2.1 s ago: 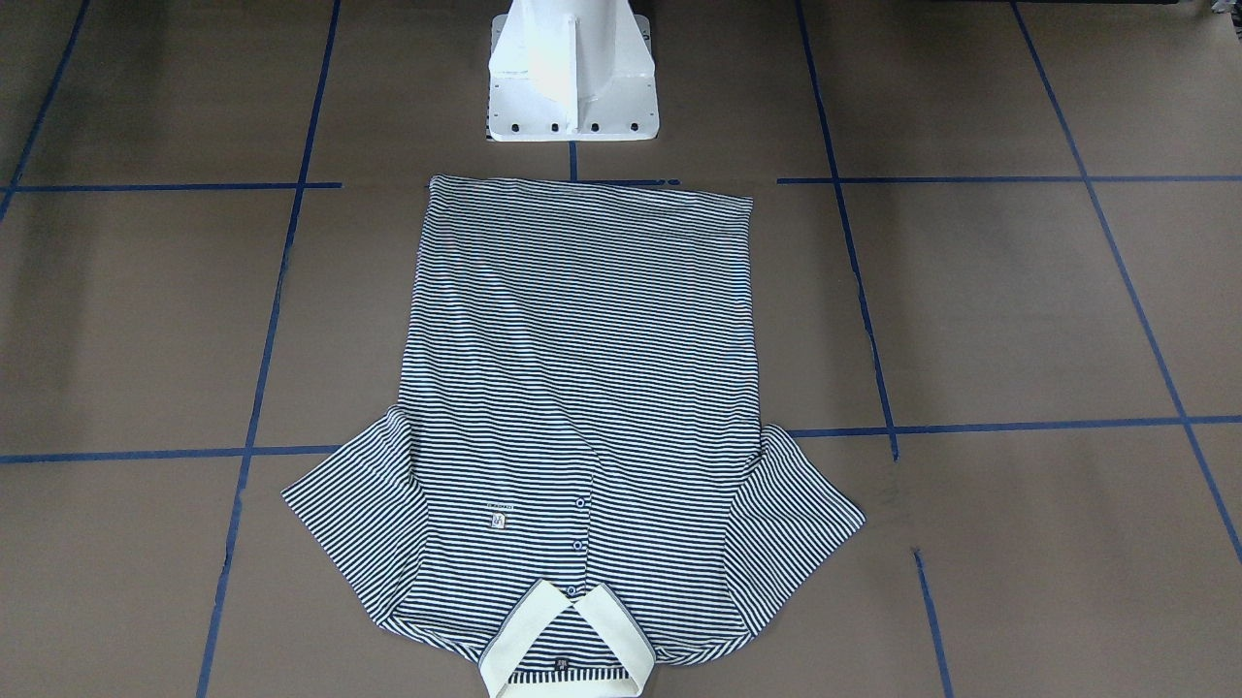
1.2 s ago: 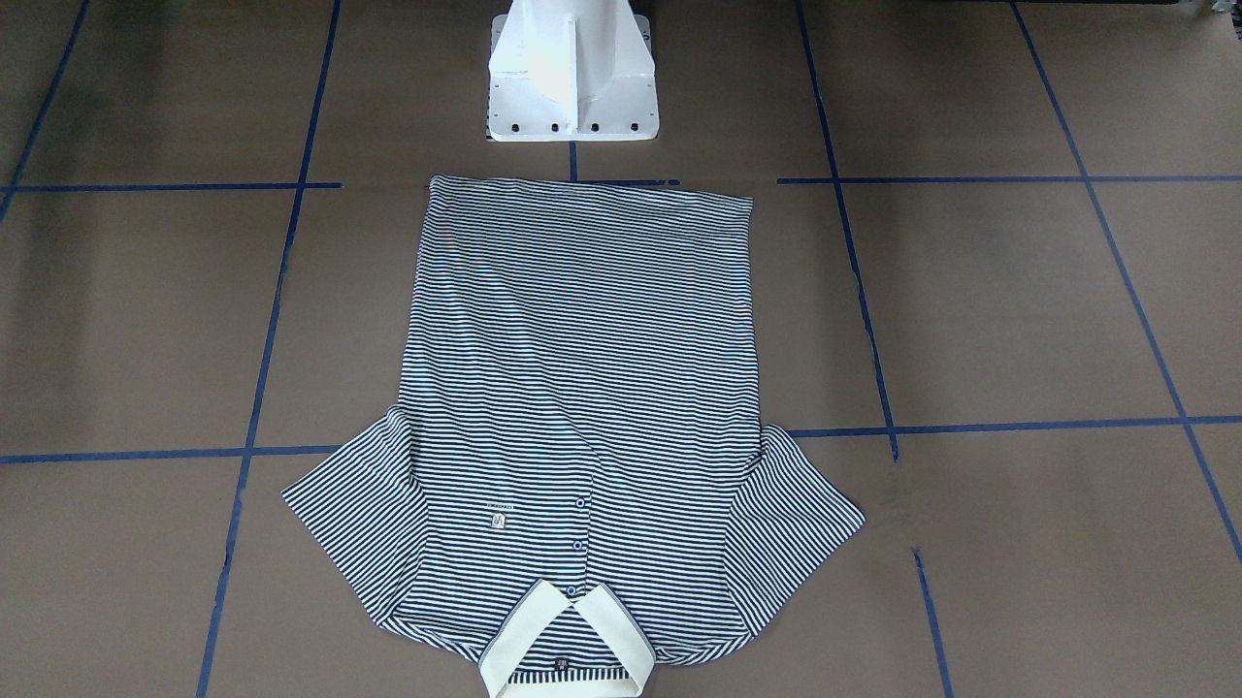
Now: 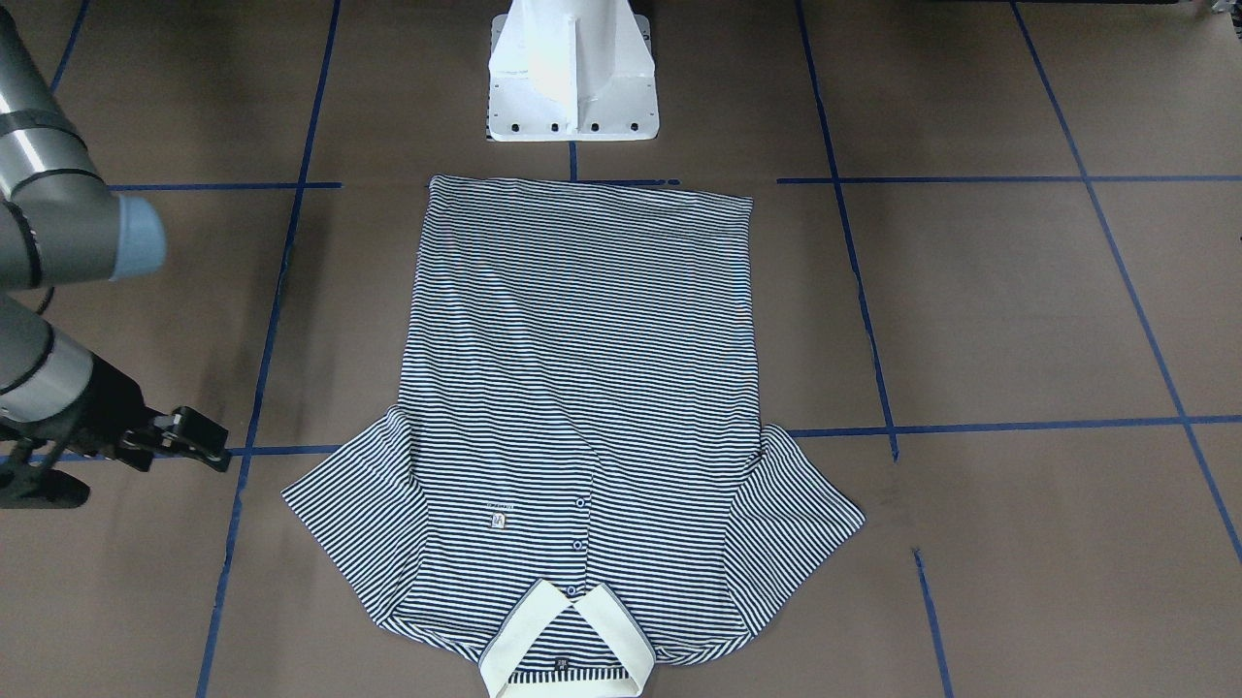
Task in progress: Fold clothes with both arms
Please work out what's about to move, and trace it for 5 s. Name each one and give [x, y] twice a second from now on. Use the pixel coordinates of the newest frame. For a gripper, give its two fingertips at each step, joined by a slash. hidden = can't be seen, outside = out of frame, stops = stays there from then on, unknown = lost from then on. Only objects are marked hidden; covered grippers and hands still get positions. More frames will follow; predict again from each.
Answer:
robot's left gripper: outside outside outside outside outside/[1239, 248] outside/[1237, 247] outside/[1237, 247] outside/[1222, 260] [1123, 369]/[1052, 343] [983, 451]/[914, 445] [903, 510]/[851, 507]
robot's right gripper: [261, 482]/[192, 479] [310, 507]/[251, 497] [314, 503]/[267, 494] [300, 497]/[290, 496] [352, 490]/[352, 490] [453, 493]/[453, 492] [466, 525]/[466, 525] [493, 534]/[449, 521] [454, 513]/[384, 497] [346, 461]/[282, 449] [299, 433]/[239, 424]

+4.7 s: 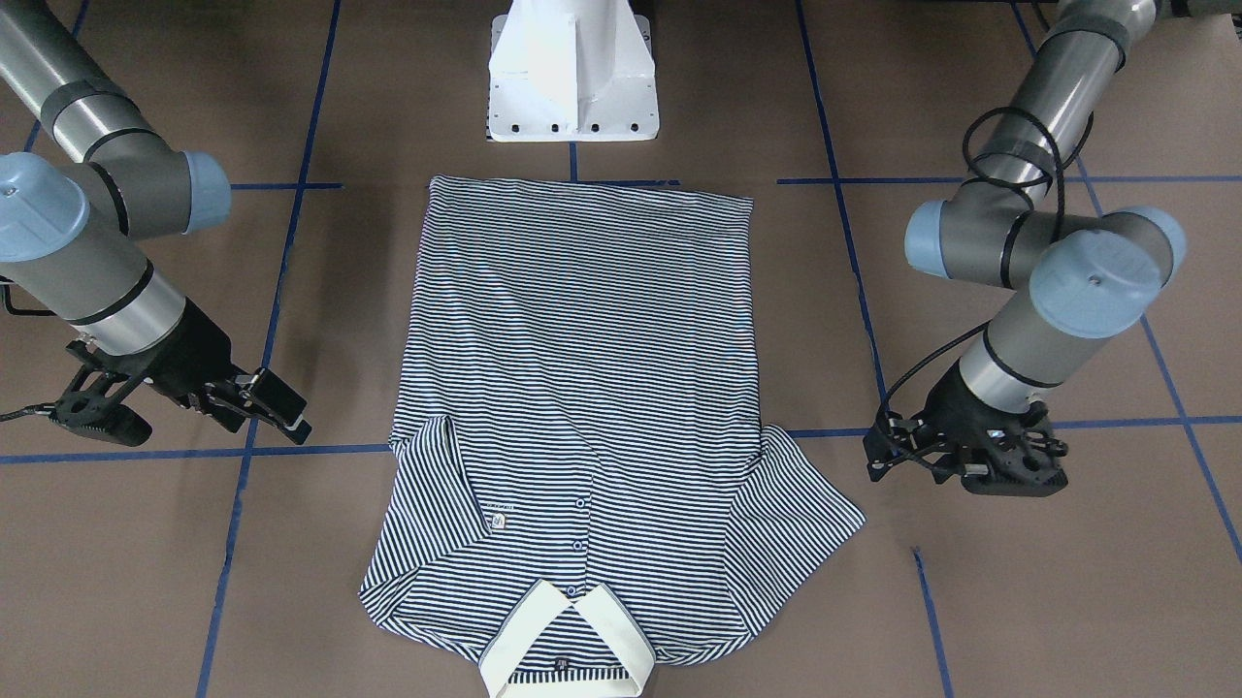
robot's left gripper: [938, 479]/[875, 475] [894, 522]/[847, 519] [887, 527]/[842, 524] [876, 523]/[837, 520] [861, 523]/[842, 521] [830, 525]/[829, 525] [755, 526]/[754, 526] [702, 554]/[701, 554] [679, 546]/[676, 546] [699, 514]/[648, 507] [719, 393]/[671, 375]
robot's right gripper: [308, 439]/[247, 428] [300, 432]/[240, 424] [303, 435]/[242, 429] [300, 436]/[239, 431] [298, 437]/[237, 432] [299, 437]/[238, 432] [301, 436]/[240, 432] [299, 436]/[238, 431] [298, 437]/[236, 432] [332, 418]/[272, 412] [443, 325]/[391, 311]

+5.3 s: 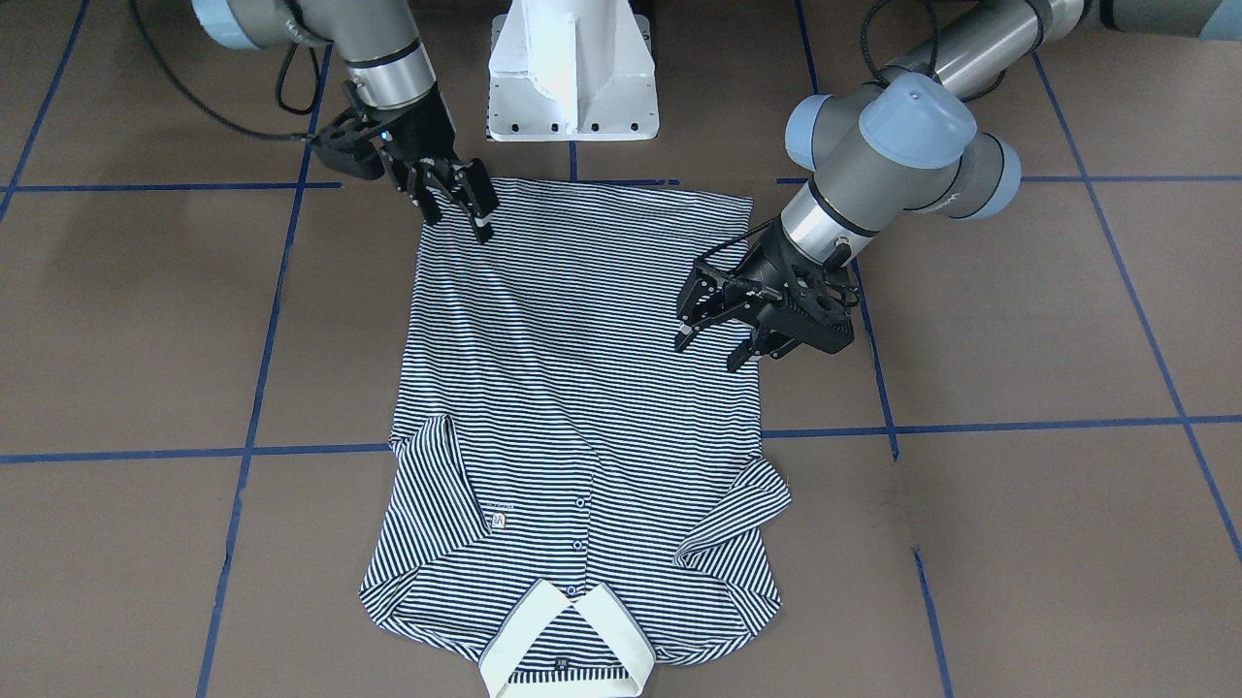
robot's left gripper: [724, 372]/[677, 352] [739, 373]/[690, 352] [743, 373]/[693, 353] [745, 373]/[693, 352] [746, 374]/[694, 353] [743, 365]/[691, 346] [780, 295]/[733, 284] [764, 234]/[723, 230] [763, 217]/[723, 217] stops
robot's right gripper: [485, 245]/[436, 228] [475, 191]/[444, 172] [447, 198]/[422, 179] [447, 193]/[424, 177] [442, 180]/[440, 179] [444, 176]/[444, 176] [442, 170]/[442, 170] stops

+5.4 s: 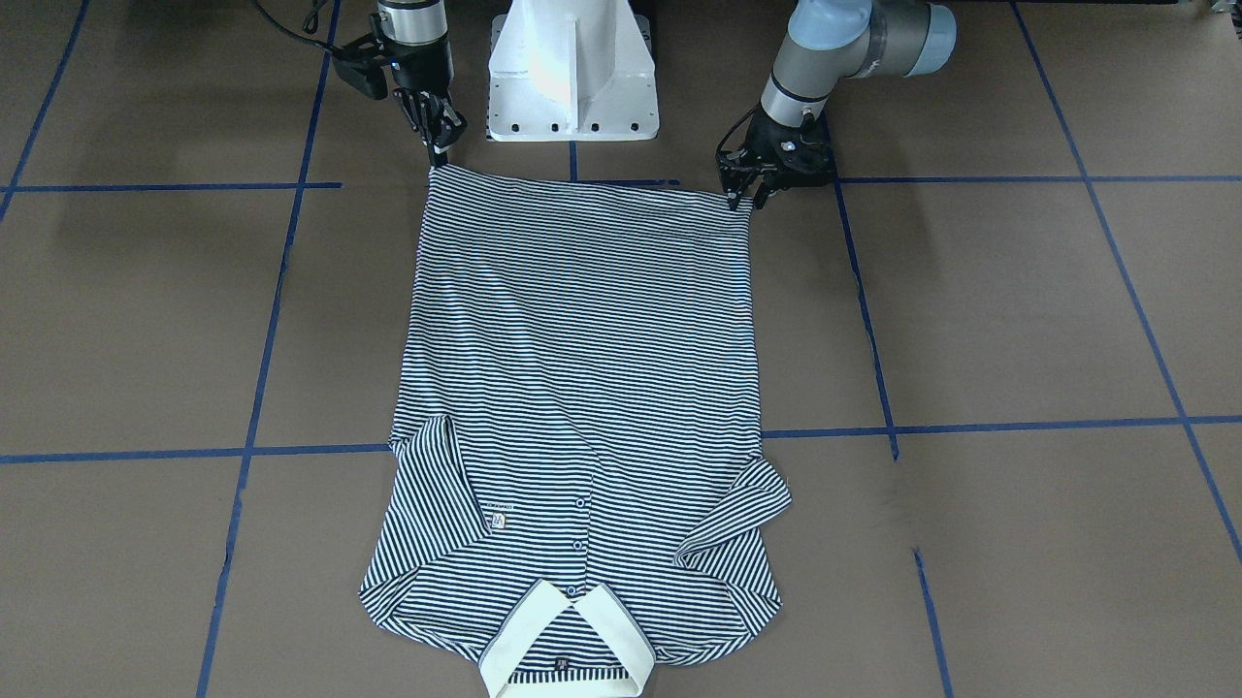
striped polo shirt: [576, 432] [574, 418] [571, 403] [568, 391] [567, 393] [572, 427] [576, 457] [576, 465] [576, 472] stops
robot's left gripper: [754, 211]/[729, 211] [744, 210]/[735, 210] [722, 190]/[721, 190] [689, 133]/[688, 133] [683, 148]/[682, 149] [700, 275]/[699, 275] [769, 405]/[768, 405] [785, 474]/[784, 474] [780, 507]/[779, 507] [787, 522]/[784, 523] [789, 526]/[774, 528]
robot's right gripper: [440, 166]/[440, 166] [441, 166]/[441, 166] [433, 163]/[433, 163] [401, 133]/[401, 133] [405, 169]/[405, 169] [402, 308]/[402, 308] [373, 456]/[373, 456] [367, 529]/[367, 529] [368, 558]/[368, 558] [367, 560]/[366, 560] [392, 565]/[364, 544]

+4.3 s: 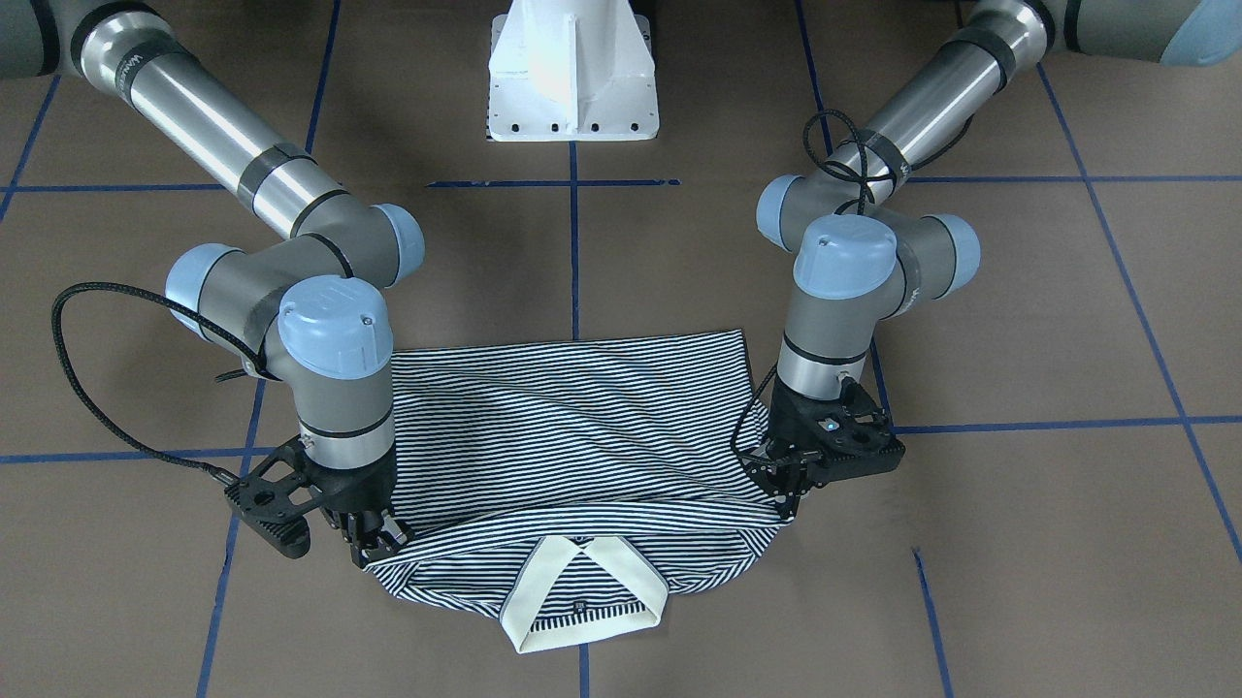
striped polo shirt: [576, 477] [576, 477] [576, 477] [576, 477] [576, 477] [576, 477] [570, 466] [532, 399] [495, 333] [472, 292] [473, 292]
robot's left gripper: [783, 518]/[782, 519] [787, 527]/[781, 528] [780, 521]/[758, 523] [779, 516]/[755, 518] [777, 515]/[754, 517] [778, 515]/[754, 516] [787, 505]/[764, 506] [786, 499]/[762, 500] [786, 498]/[762, 499] [773, 476]/[746, 475] [720, 339]/[697, 337]
robot's right gripper: [365, 561]/[365, 561] [378, 563]/[364, 552] [398, 525]/[367, 503] [390, 417]/[360, 397] [399, 380]/[369, 360] [403, 373]/[373, 354] [394, 368]/[385, 362] [390, 345]/[390, 345] [378, 183]/[377, 183] [407, 95]/[394, 91] [388, 164]/[341, 147]

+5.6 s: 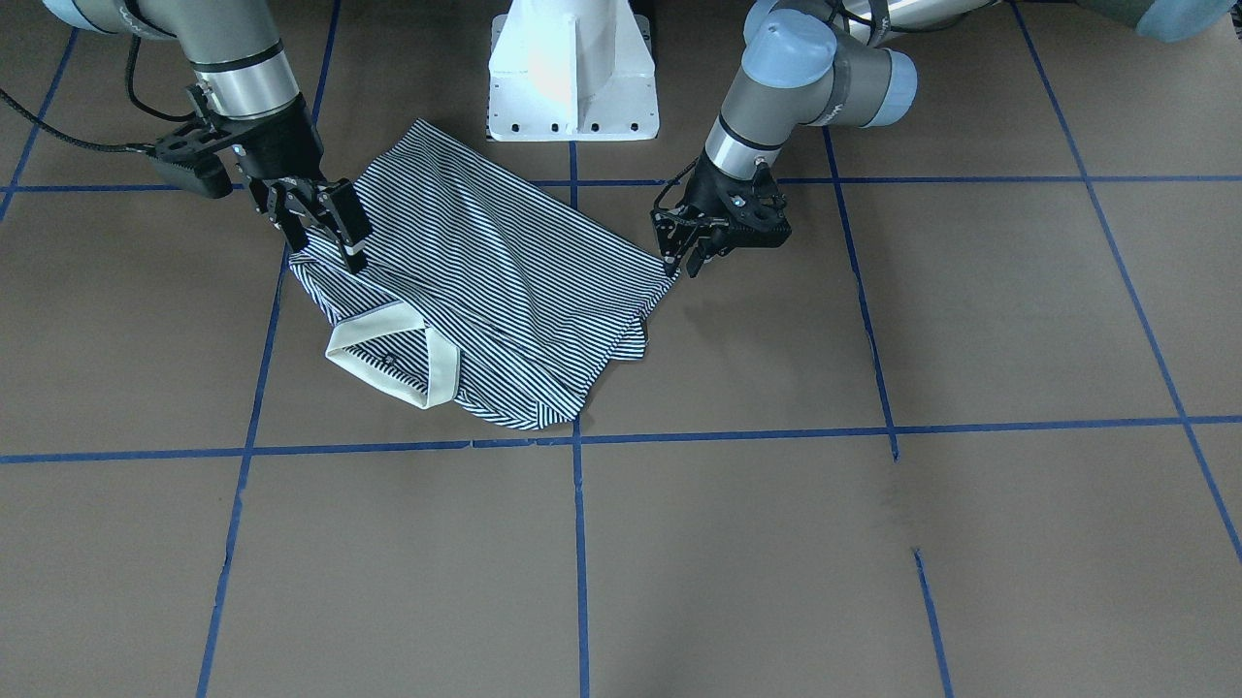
striped polo shirt: [473, 291] [473, 291] [473, 291] [473, 291] [473, 291] [517, 302] [566, 345] [614, 399] [625, 412] stops
robot's left gripper: [686, 278]/[665, 277] [690, 275]/[662, 275] [688, 277]/[660, 277] [680, 277]/[661, 277] [662, 269]/[661, 269] [698, 299]/[697, 299] [755, 428]/[754, 428] [760, 564]/[759, 564] [780, 574]/[760, 575] [831, 533]/[805, 534] [830, 521]/[806, 521]
robot's right gripper: [359, 271]/[305, 251] [356, 281]/[302, 260] [355, 284]/[301, 263] [355, 287]/[301, 265] [359, 288]/[307, 265] [401, 300]/[353, 276] [438, 280]/[393, 265] [460, 269]/[413, 256] [521, 274]/[470, 262] [594, 292]/[532, 287] [595, 276]/[531, 277]

